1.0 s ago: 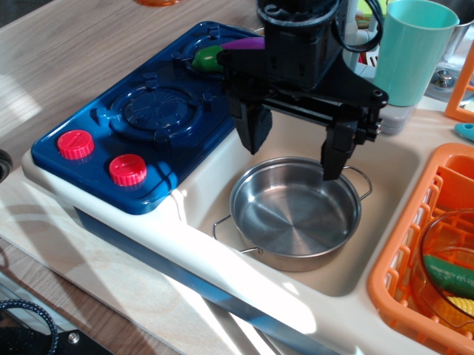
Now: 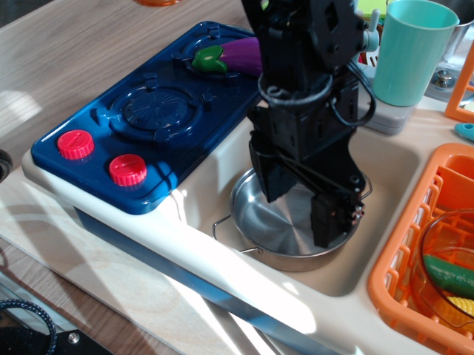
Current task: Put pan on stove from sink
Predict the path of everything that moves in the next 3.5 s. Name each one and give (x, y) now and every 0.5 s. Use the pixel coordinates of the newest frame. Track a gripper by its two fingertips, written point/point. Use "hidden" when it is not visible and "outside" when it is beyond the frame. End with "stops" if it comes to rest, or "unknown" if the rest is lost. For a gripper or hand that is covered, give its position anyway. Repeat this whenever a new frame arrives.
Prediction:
silver pan: (295, 214) (295, 214) (295, 214) (278, 195) (257, 170) (217, 112) (183, 77) (164, 86)
black robot gripper: (270, 202)/(321, 246) (282, 237)/(330, 287) (295, 254)/(325, 284) (301, 234)/(309, 243) (290, 180)/(298, 190) (250, 123)/(258, 132) (204, 88)/(213, 98) (184, 116)/(192, 125)

